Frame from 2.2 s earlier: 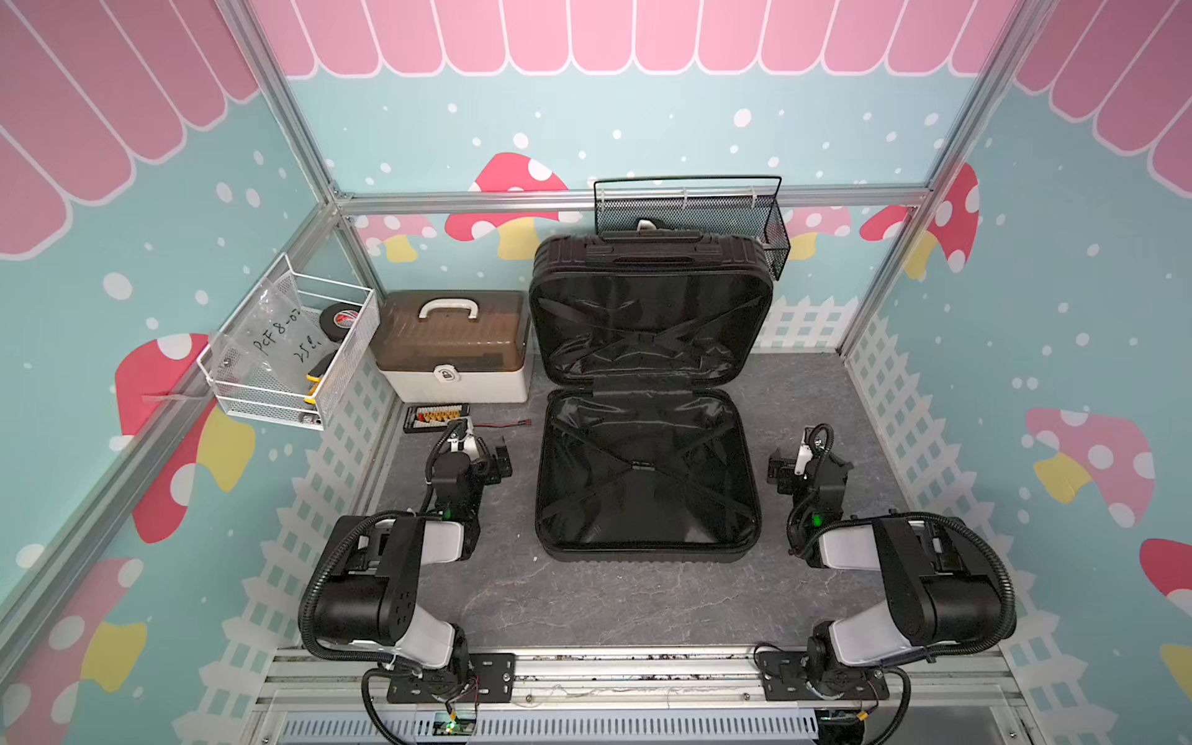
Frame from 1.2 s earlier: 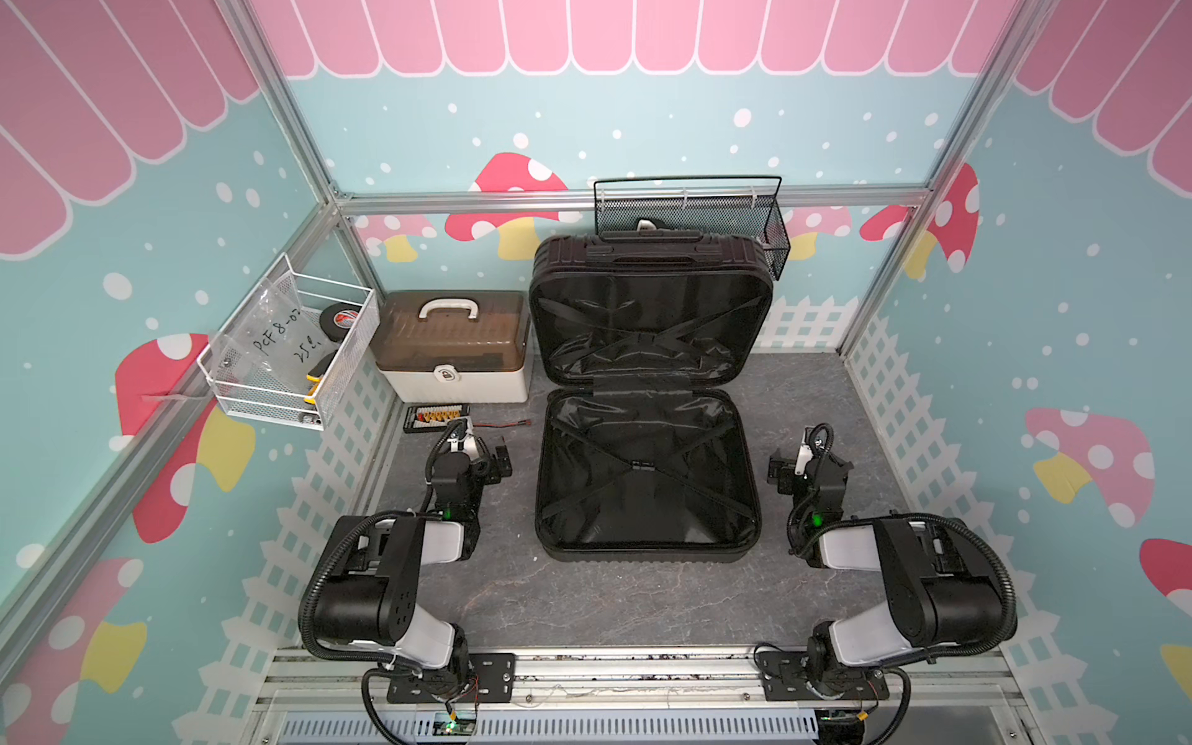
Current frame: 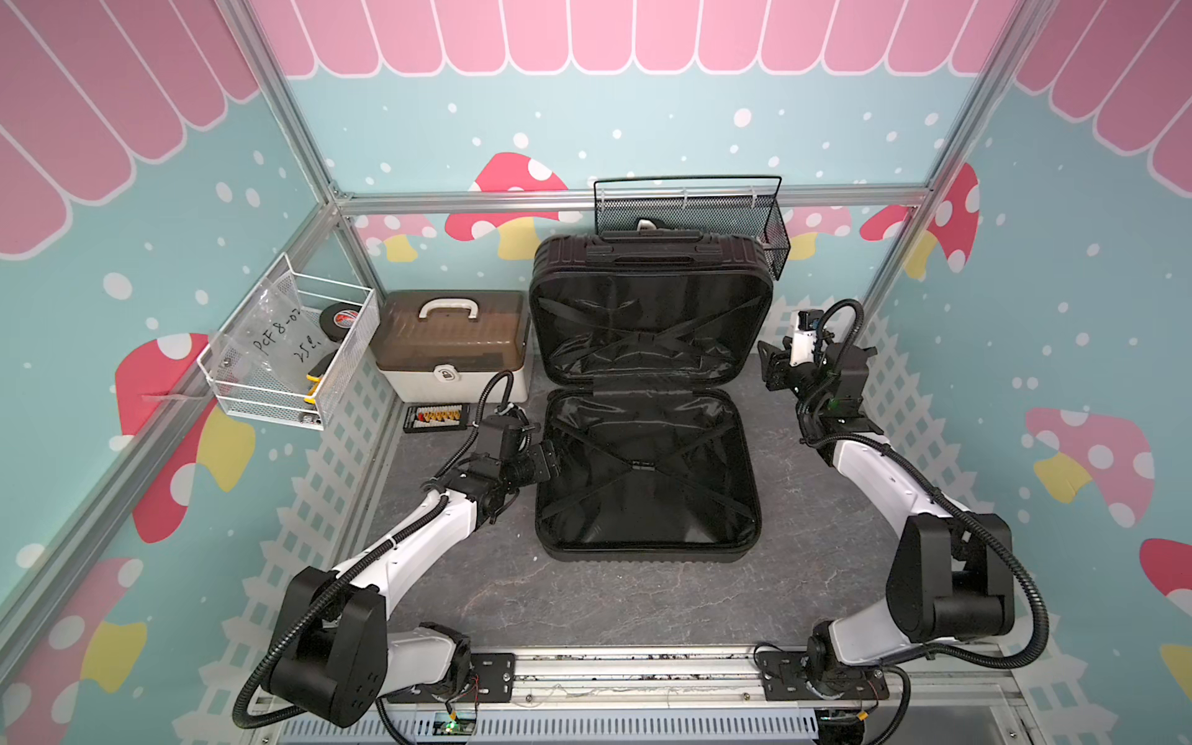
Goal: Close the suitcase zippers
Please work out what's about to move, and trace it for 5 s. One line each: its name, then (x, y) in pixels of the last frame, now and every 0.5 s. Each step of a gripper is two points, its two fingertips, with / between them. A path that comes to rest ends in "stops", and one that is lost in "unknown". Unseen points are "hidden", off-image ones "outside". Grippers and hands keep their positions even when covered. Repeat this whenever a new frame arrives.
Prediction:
black hard-shell suitcase: (648, 397) (648, 397) (648, 397) (646, 407) (647, 428) (657, 463) (664, 464) (659, 462) (637, 454) (607, 444) (605, 437)
robot's left gripper: (532, 461)/(562, 453) (527, 464)/(556, 456) (541, 469)/(551, 467) (544, 461)/(549, 460) (541, 454)/(549, 453) (495, 438)/(525, 431) (456, 441)/(495, 428) (497, 463)/(539, 452) (514, 480)/(563, 464) (524, 495)/(569, 470) (545, 506)/(577, 479)
robot's right gripper: (761, 343)/(785, 341) (755, 338)/(777, 335) (758, 324)/(771, 322) (760, 330)/(761, 330) (770, 389)/(771, 389) (787, 430)/(788, 430) (820, 451)/(843, 456) (783, 491)/(807, 497) (747, 489)/(769, 491) (704, 481)/(725, 478) (710, 471)/(733, 466)

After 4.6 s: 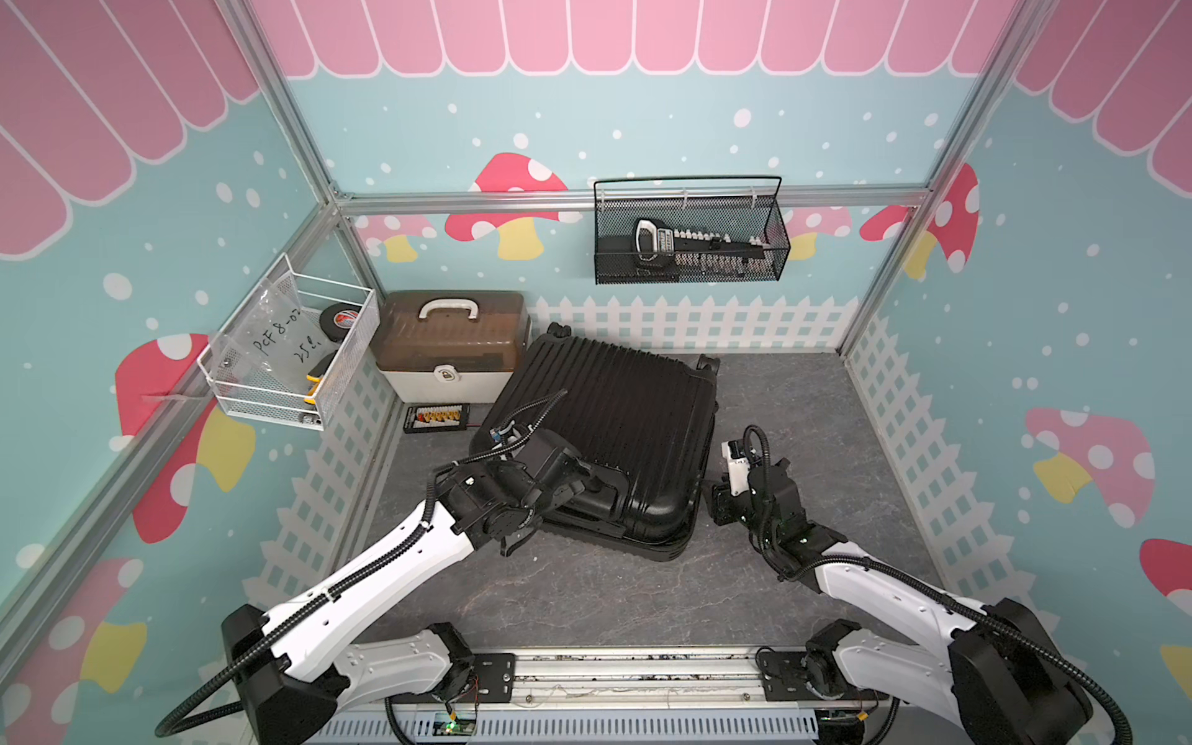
black hard-shell suitcase: (602, 441) (605, 436) (627, 436) (653, 437) (654, 432) (649, 432) (633, 428) (622, 424) (618, 423) (612, 421) (608, 419)
robot's left gripper: (530, 498)/(571, 473) (550, 506)/(580, 482) (550, 469)/(559, 462) (560, 419)/(571, 416) (555, 412)/(578, 408) (558, 414)/(569, 411) (546, 394)/(557, 393) (529, 391)/(541, 389) stops
robot's right gripper: (701, 481)/(722, 477) (715, 467)/(738, 463) (751, 446)/(779, 442) (771, 443)/(802, 440) (757, 446)/(784, 442) (753, 446)/(782, 443) (774, 446)/(805, 445) (751, 499)/(770, 499) (721, 500)/(737, 494) (705, 496)/(717, 488) (694, 497)/(698, 492)

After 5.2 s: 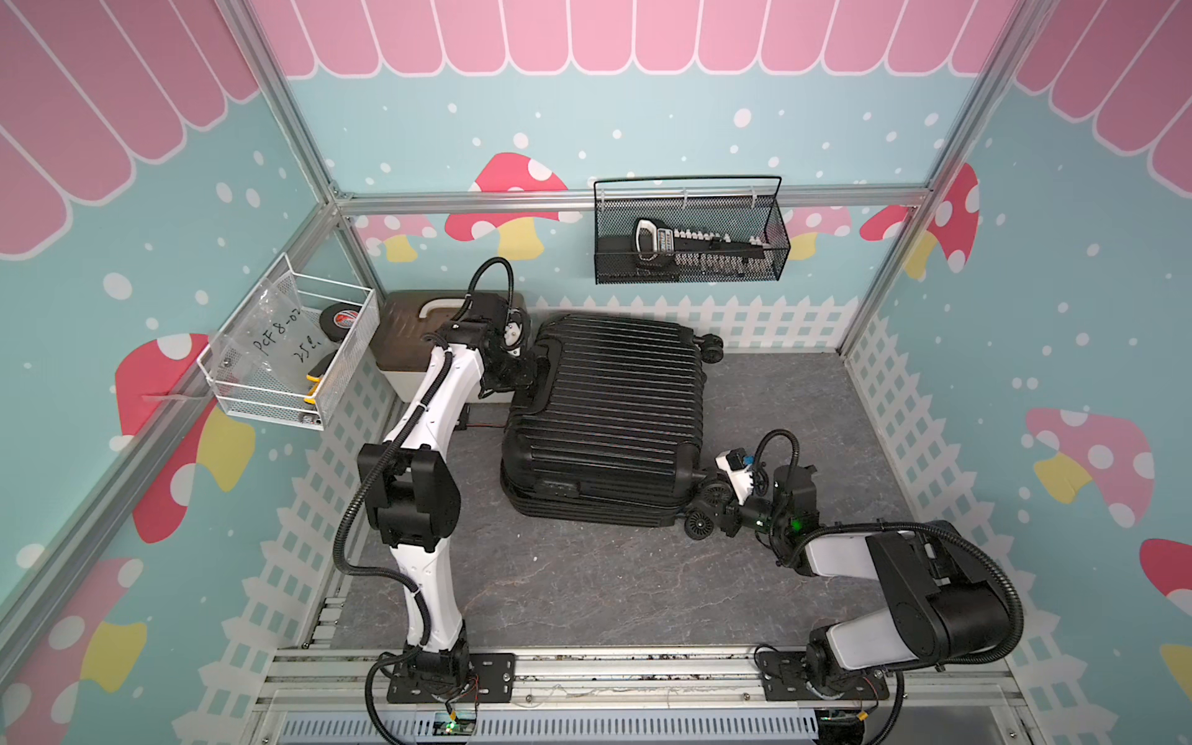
robot's left gripper: (525, 384)/(537, 383) (517, 383)/(542, 379) (592, 388)/(627, 414) (661, 446)/(671, 502) (672, 432)/(685, 483) (673, 422)/(690, 468) (667, 412)/(692, 463) (645, 404)/(679, 452) (641, 411)/(674, 459) (643, 418)/(675, 466) (674, 433)/(692, 485)
robot's right gripper: (691, 497)/(695, 493) (698, 496)/(699, 495) (700, 499)/(701, 499) (701, 500)/(701, 500) (707, 503)/(708, 503) (708, 519)/(708, 519) (722, 509)/(740, 503) (709, 506)/(729, 499) (709, 488)/(727, 480) (708, 483)/(714, 480) (708, 482)/(709, 482)

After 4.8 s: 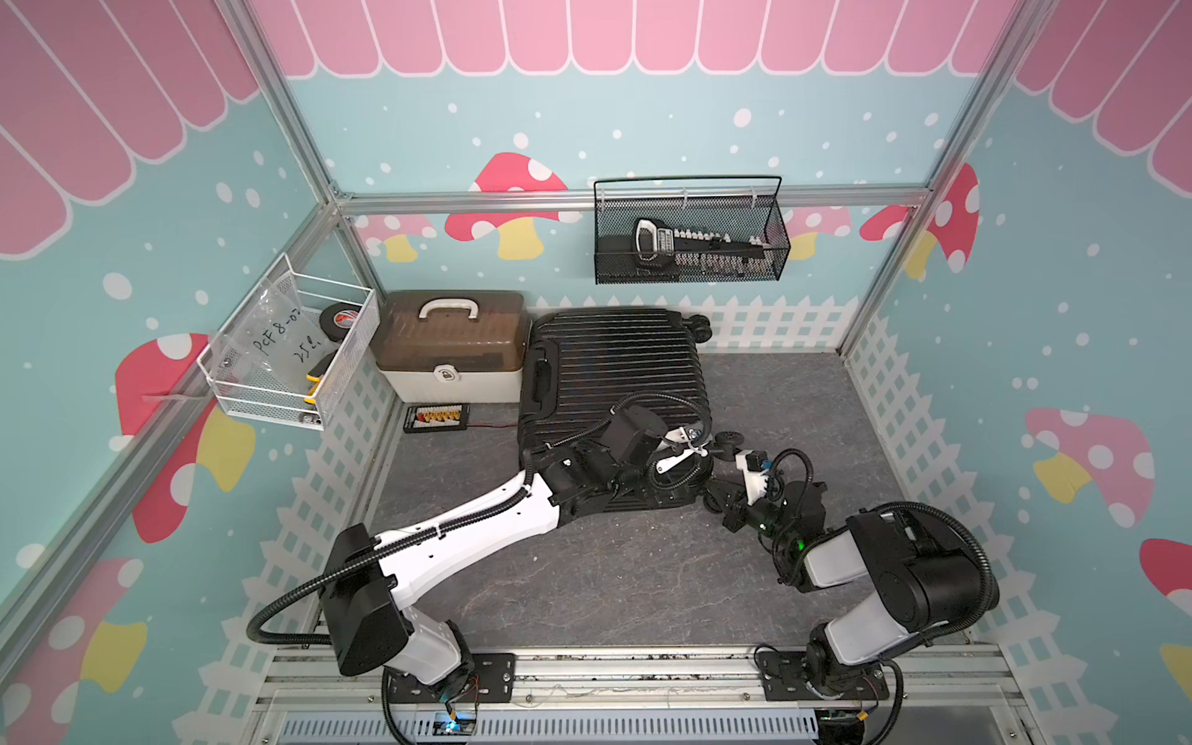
robot's left gripper: (660, 426)/(685, 477) (679, 426)/(691, 474) (690, 422)/(703, 469) (690, 419)/(706, 465) (687, 417)/(708, 464) (656, 387)/(691, 432) (638, 390)/(676, 431) (635, 388)/(672, 429) (627, 389)/(666, 426) (534, 368)/(573, 371) (523, 375)/(547, 372)

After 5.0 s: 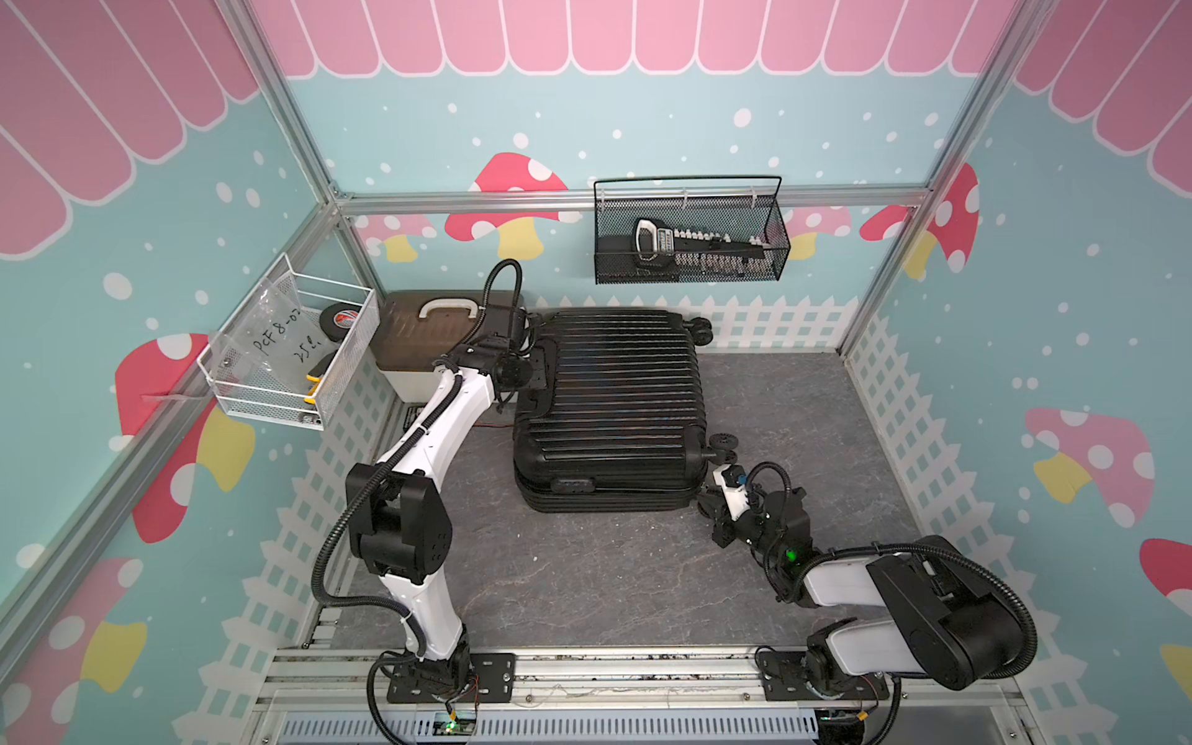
black hard-shell suitcase: (613, 410) (614, 411) (622, 416) (629, 421) (638, 426) (649, 427) (658, 424) (665, 421) stops
robot's left gripper: (522, 375)/(546, 373) (516, 387)/(540, 385) (532, 391)/(544, 389) (536, 394)/(548, 392) (542, 408)/(554, 403) (553, 419)/(565, 413) (568, 423)/(579, 415) (570, 415)/(596, 400) (582, 365)/(611, 376) (598, 402)/(597, 440) (611, 419)/(601, 448)
robot's right gripper: (700, 496)/(700, 495) (701, 496)/(701, 496) (709, 504)/(709, 504) (714, 514)/(715, 514) (703, 520)/(703, 520) (687, 521)/(688, 520) (648, 534)/(648, 533) (639, 533)/(639, 532) (657, 530)/(657, 529) (672, 529)/(672, 528) (680, 529)/(681, 528)

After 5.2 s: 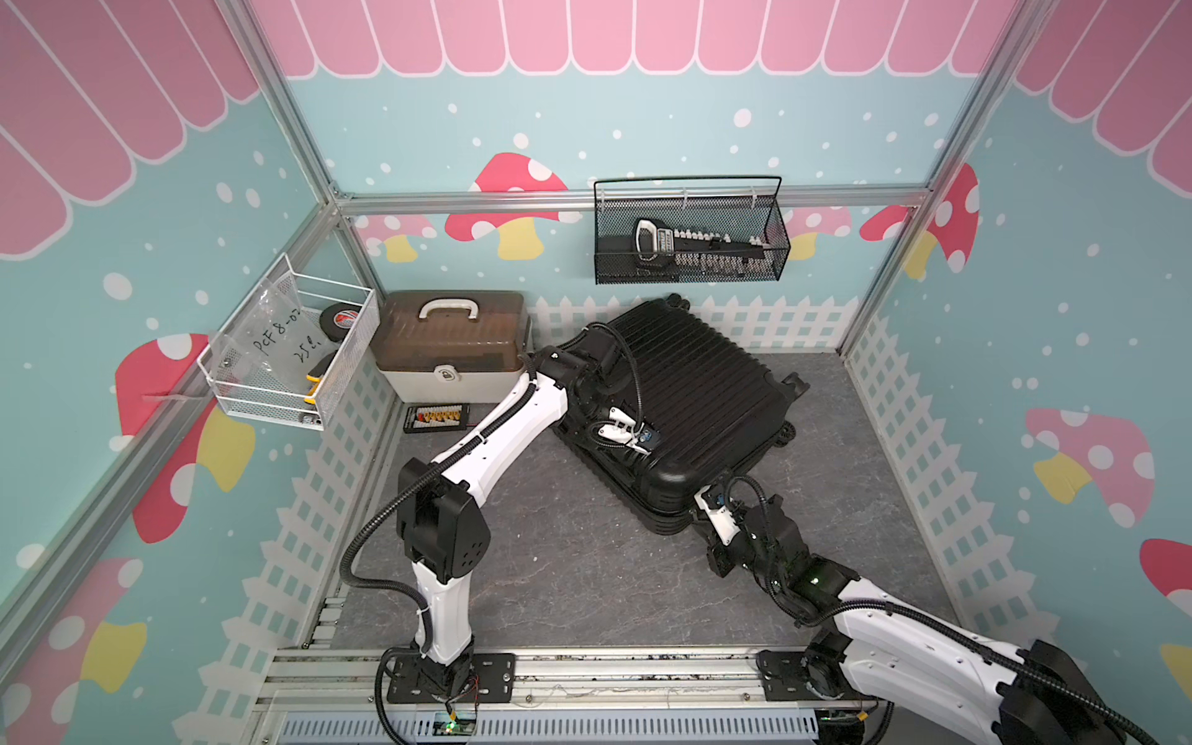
robot's left gripper: (618, 432)/(609, 449) (628, 454)/(621, 473) (624, 452)/(619, 466) (627, 444)/(621, 458) (643, 449)/(639, 464) (664, 459)/(665, 474) (686, 453)/(689, 468) (713, 445)/(721, 457) (735, 430)/(744, 439) (746, 427)/(755, 435) (748, 391)/(783, 421)
robot's right gripper: (694, 525)/(695, 524) (720, 520)/(721, 519) (720, 520)/(721, 520) (715, 526)/(716, 525) (703, 532)/(703, 531) (697, 529)/(698, 528) (687, 518)/(687, 517) (672, 521)/(672, 520) (651, 535)/(652, 534) (647, 537)/(647, 536) (660, 537)/(660, 536)

